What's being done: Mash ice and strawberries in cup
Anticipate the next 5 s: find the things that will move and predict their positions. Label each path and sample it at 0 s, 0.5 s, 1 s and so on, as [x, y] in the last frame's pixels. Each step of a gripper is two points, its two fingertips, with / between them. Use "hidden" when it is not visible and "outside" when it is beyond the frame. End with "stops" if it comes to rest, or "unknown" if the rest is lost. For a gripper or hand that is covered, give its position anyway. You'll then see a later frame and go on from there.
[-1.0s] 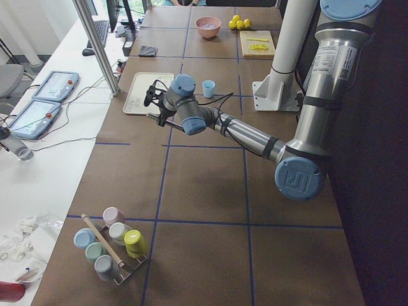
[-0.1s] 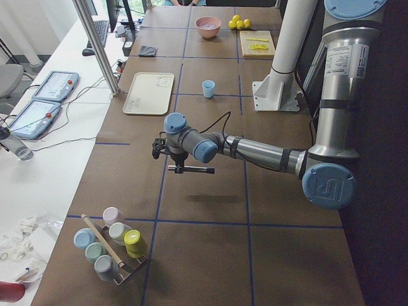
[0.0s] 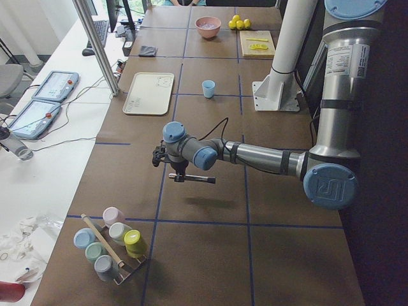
metal muddler with black tip: [192, 178] [192, 193] [193, 204] [193, 205] [193, 207] stops
robot's left gripper: [182, 180]/[183, 175] [181, 201]/[183, 195] [183, 207]/[184, 202] [183, 209]/[184, 203] [181, 217]/[183, 201] [176, 215]/[179, 196] [172, 213]/[176, 193] [168, 219]/[174, 197] [169, 226]/[174, 202] [172, 229]/[177, 205] [173, 229]/[177, 205]

